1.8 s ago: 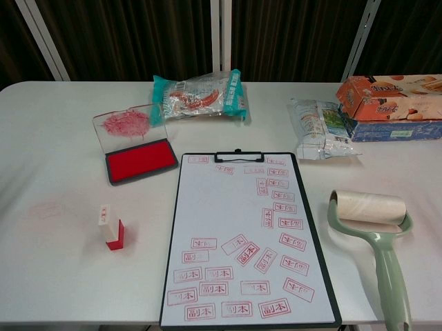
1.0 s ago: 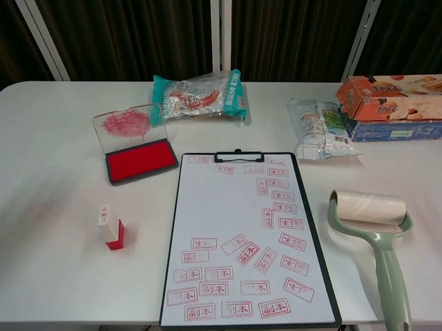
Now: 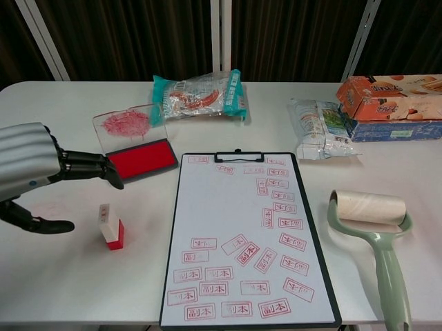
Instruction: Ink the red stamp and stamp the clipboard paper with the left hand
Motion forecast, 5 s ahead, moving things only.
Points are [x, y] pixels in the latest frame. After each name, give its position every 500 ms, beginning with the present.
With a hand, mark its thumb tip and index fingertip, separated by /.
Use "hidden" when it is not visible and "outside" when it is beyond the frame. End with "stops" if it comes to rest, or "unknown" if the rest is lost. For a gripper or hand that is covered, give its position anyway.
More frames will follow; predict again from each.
white and red stamp: [111, 228] [111, 228] [113, 228] [114, 228] [113, 228] [111, 225] [107, 194] [106, 140] [122, 143] [132, 147] [133, 147]
left robot hand: [73, 226]/[122, 188] [90, 234]/[128, 210] [103, 230]/[127, 217] [105, 231]/[123, 220] [106, 233]/[119, 222] [107, 231]/[112, 216] [107, 197]/[103, 179] [110, 141]/[102, 124] [127, 143]/[119, 128] [138, 147]/[129, 132] [139, 148]/[131, 133]

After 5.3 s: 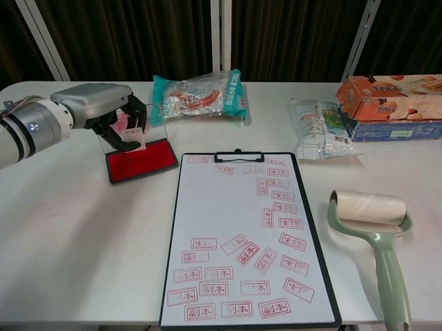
white and red stamp: [135, 144] [172, 138] [204, 154] [211, 156] [205, 150] [203, 156] [199, 158] [200, 159] [199, 160] [199, 159] [191, 147]
left robot hand: [139, 145]/[131, 130] [177, 139]/[168, 121] [209, 155]/[202, 139] [216, 158]/[211, 141] [208, 151]/[204, 136] [206, 156]/[202, 141] [203, 158]/[198, 143] [203, 161]/[199, 145] [203, 164]/[200, 147] [203, 164]/[200, 146] [195, 151]/[192, 132]

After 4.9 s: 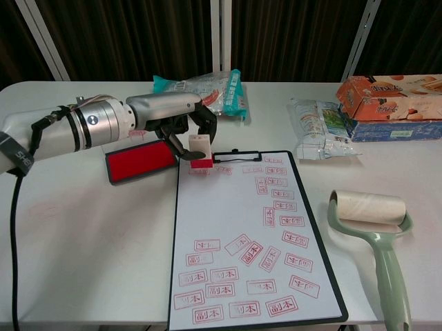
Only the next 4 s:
white and red stamp: [201, 152] [151, 128] [77, 180] [62, 192] [57, 197] [59, 192] [60, 196] [60, 200] [60, 200]
left robot hand: [204, 155]/[202, 137] [156, 133]/[151, 111] [81, 183]/[76, 164] [66, 197]/[61, 177] [61, 201]/[57, 181] [60, 194]/[66, 176] [60, 195]/[68, 181] [58, 189]/[65, 178] [46, 157]/[59, 141]

